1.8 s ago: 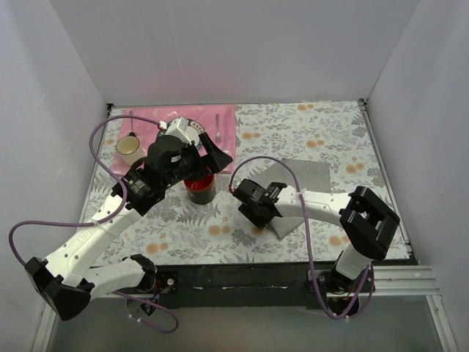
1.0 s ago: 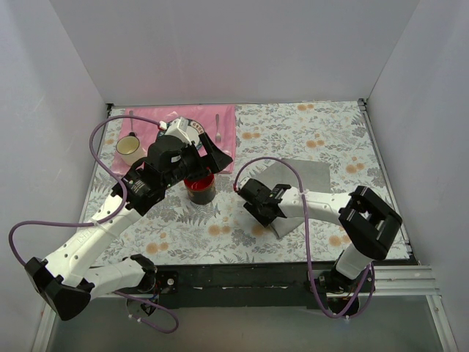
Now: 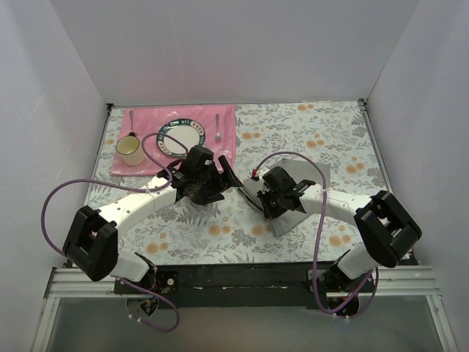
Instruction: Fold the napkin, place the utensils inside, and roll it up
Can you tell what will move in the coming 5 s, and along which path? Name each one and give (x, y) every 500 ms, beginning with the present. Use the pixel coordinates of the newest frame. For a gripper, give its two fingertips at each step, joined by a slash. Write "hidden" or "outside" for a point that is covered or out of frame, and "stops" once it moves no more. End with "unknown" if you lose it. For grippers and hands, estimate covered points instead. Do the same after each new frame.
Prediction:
robot's left gripper: (224, 197)/(243, 185) (239, 200)/(255, 188) (240, 204)/(255, 193) (244, 206)/(257, 197) (243, 205)/(255, 196) (247, 204)/(260, 195) (254, 203)/(258, 200) (256, 204)/(258, 202) (256, 205)/(258, 204) (256, 204)/(258, 203) (247, 202)/(262, 195)

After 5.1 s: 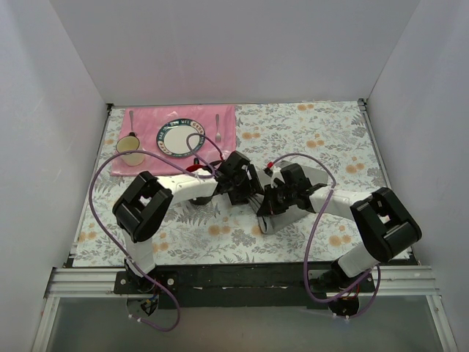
robot's left gripper: (248, 201)/(264, 194) (249, 205)/(266, 196) (258, 202)/(260, 201) (263, 201)/(264, 201) (260, 203)/(261, 202) (258, 203)/(260, 202) (252, 200)/(262, 197) (246, 183)/(265, 177) (241, 189)/(258, 183) (240, 193)/(255, 189) (239, 191)/(254, 187)
robot's right gripper: (259, 214)/(259, 214) (261, 214)/(261, 214) (264, 214)/(264, 214) (258, 217)/(272, 210) (257, 225)/(270, 214) (266, 214)/(266, 214) (264, 213)/(264, 213) stops

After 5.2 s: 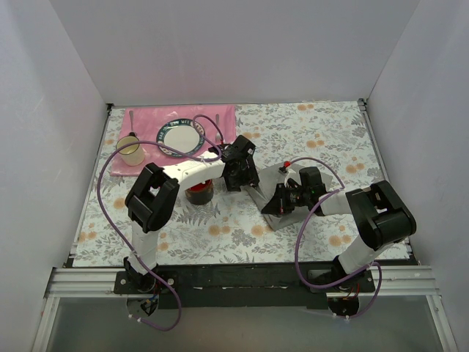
robot's left gripper: (240, 190)/(256, 184) (252, 185)/(253, 185) (257, 183)/(258, 183) (261, 183)/(262, 183) (261, 182)/(265, 181) (254, 186)/(262, 184) (264, 191)/(266, 191) (265, 194)/(266, 194) stops
robot's right gripper: (263, 211)/(263, 211) (264, 211)/(264, 211) (262, 211)/(265, 210) (262, 208)/(271, 206) (266, 206)/(266, 206) (263, 206)/(263, 206) (263, 206)/(263, 206) (264, 207)/(264, 207) (265, 204)/(270, 205) (259, 209)/(277, 201) (263, 220)/(282, 209)

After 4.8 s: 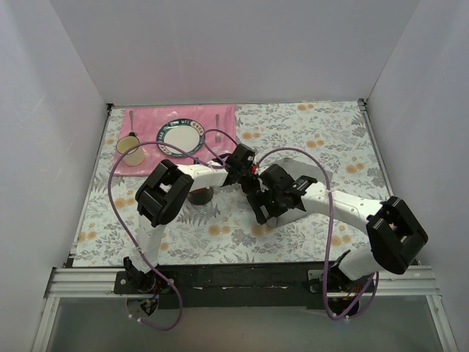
robot's left gripper: (266, 195)/(268, 194) (267, 194)/(268, 194) (269, 193)/(270, 193) (271, 193)/(272, 192) (271, 192)/(272, 192) (270, 191)/(272, 191) (260, 175)/(265, 174) (250, 166)/(255, 165) (256, 174)/(259, 173) (263, 173)/(268, 171) (265, 172)/(270, 170)
robot's right gripper: (259, 219)/(278, 209) (272, 218)/(287, 211) (284, 217)/(291, 214) (279, 215)/(291, 211) (269, 199)/(274, 197) (275, 205)/(275, 205) stops

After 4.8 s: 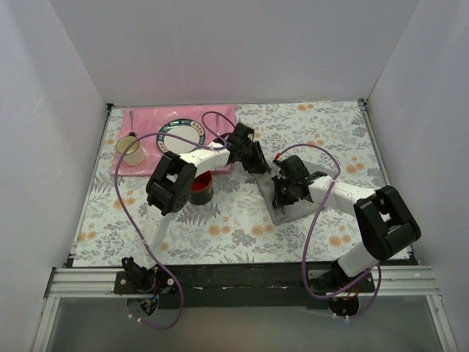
robot's left gripper: (265, 172)/(270, 170) (255, 170)/(267, 166) (240, 177)/(255, 171) (252, 187)/(262, 181) (252, 193)/(260, 187) (257, 188)/(261, 186) (260, 187)/(262, 186) (260, 189)/(262, 188) stops
robot's right gripper: (274, 205)/(274, 205) (272, 204)/(272, 204) (269, 201)/(269, 201) (269, 201)/(269, 201) (269, 201)/(269, 201) (269, 201)/(269, 201) (269, 200)/(269, 200) (271, 203)/(272, 203) (260, 206)/(271, 200) (258, 203)/(267, 197) (263, 198)/(266, 196)

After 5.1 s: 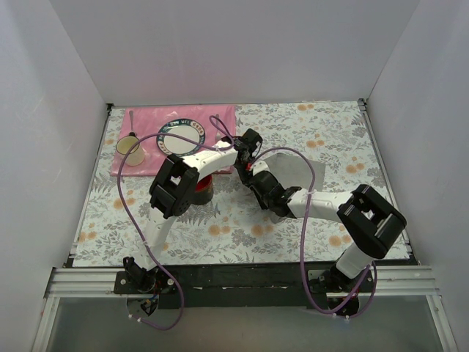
gray cloth napkin: (287, 183) (282, 185) (279, 191) (277, 192) (278, 190) (279, 187) (278, 186) (277, 185) (276, 183) (271, 186) (265, 197)
robot's left gripper: (259, 192)/(261, 191) (254, 193)/(258, 191) (244, 193)/(260, 188) (250, 183)/(259, 181) (255, 185)/(259, 184) (254, 186)/(255, 185) (255, 187)/(256, 186) (255, 187)/(256, 186) (254, 186)/(255, 185) (245, 177)/(254, 174) (239, 167)/(254, 161)
robot's right gripper: (264, 197)/(264, 197) (259, 198)/(259, 198) (259, 205)/(259, 205) (258, 204)/(258, 204) (261, 203)/(261, 203) (264, 196)/(269, 197) (253, 201)/(268, 188) (260, 203)/(270, 189) (263, 197)/(264, 196) (251, 198)/(253, 197) (249, 206)/(250, 207)

